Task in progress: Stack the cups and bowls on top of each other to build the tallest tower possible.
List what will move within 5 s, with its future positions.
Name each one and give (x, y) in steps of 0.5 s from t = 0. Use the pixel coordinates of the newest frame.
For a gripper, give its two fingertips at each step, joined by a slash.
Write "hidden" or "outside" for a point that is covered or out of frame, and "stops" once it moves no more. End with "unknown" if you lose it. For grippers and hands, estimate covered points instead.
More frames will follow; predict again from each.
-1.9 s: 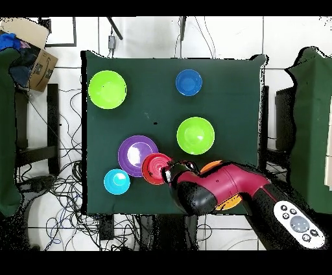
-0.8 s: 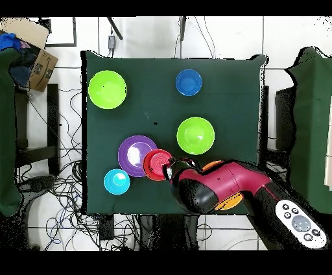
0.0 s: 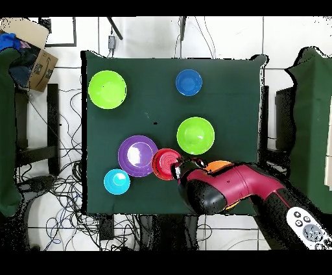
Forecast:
red plastic cup: (167, 164) (169, 164) (167, 165) (167, 165) (167, 165) (167, 167) (165, 170) (163, 172) stops
gripper: (181, 157)/(181, 157) (183, 157)/(183, 157) (180, 157)/(180, 157) (180, 157)/(180, 157) (181, 157)/(181, 157) (180, 159)/(180, 159) (178, 162)/(178, 162) (176, 165)/(176, 165) stops

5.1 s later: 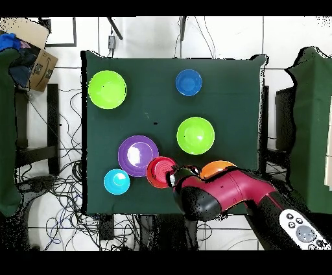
gripper: (175, 165)/(175, 165) (174, 165)/(174, 165) (174, 165)/(174, 165) (173, 163)/(173, 163) (173, 160)/(173, 160) (173, 160)/(173, 160) (177, 160)/(177, 160) (178, 162)/(178, 162) (177, 162)/(177, 162) (175, 161)/(175, 161) (174, 158)/(174, 158)

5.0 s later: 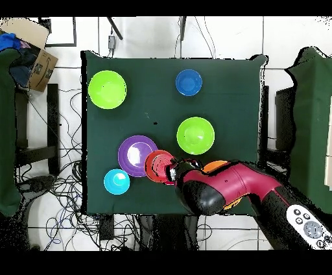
red plastic cup: (160, 166) (160, 164) (161, 164) (163, 158) (167, 160) (166, 168) (167, 174) (168, 175) (167, 175) stops
gripper: (174, 158)/(174, 158) (174, 156)/(174, 156) (175, 155)/(175, 155) (178, 150)/(178, 150) (183, 152)/(183, 152) (181, 160)/(181, 160) (180, 166)/(180, 166) (182, 167)/(182, 167) (180, 167)/(180, 167) (176, 167)/(176, 167) (177, 168)/(177, 168)

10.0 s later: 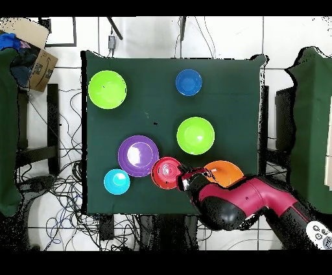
red plastic cup: (167, 173) (167, 173) (167, 173) (167, 172) (168, 172) (170, 171) (174, 170) (172, 170) (168, 170) stops
gripper: (181, 165)/(181, 165) (180, 165)/(180, 165) (179, 165)/(179, 165) (181, 165)/(181, 165) (181, 165)/(181, 165) (183, 164)/(183, 164) (189, 162)/(189, 162) (188, 161)/(188, 161) (181, 161)/(181, 161) stops

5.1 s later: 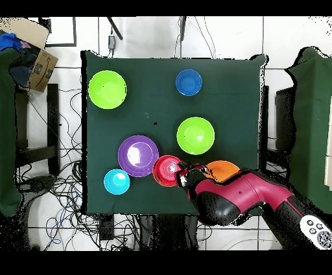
gripper: (181, 162)/(181, 162) (176, 164)/(186, 160) (176, 164)/(186, 160) (176, 162)/(186, 159) (171, 159)/(182, 156) (156, 144)/(167, 141) (139, 127)/(150, 123) (135, 117)/(146, 114) (138, 108)/(149, 105) (139, 102)/(149, 100) (132, 97)/(143, 95)

